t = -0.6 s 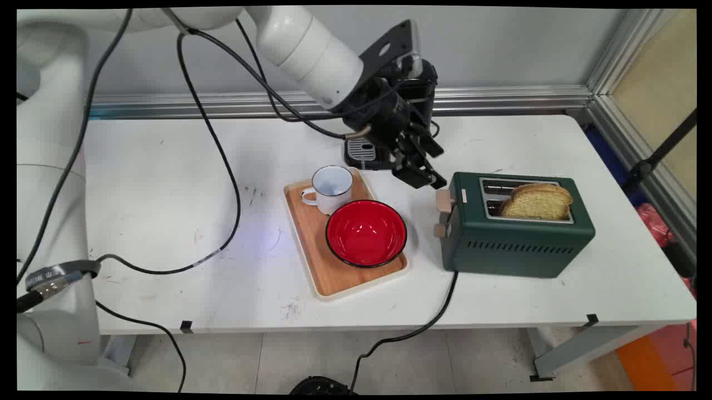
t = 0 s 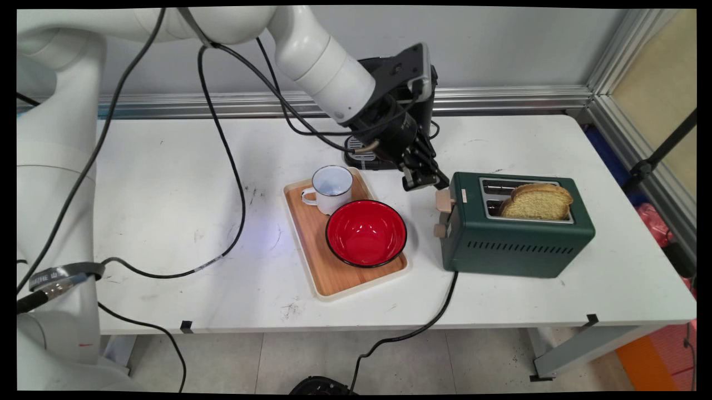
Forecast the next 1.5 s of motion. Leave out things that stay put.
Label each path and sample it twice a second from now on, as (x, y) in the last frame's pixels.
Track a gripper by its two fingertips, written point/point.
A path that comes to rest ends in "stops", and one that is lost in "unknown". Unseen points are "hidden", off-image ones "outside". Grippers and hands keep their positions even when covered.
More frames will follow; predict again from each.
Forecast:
robot gripper: (445, 187)/(446, 180) (443, 197)/(444, 190) (443, 204)/(444, 197) (443, 209)/(444, 202)

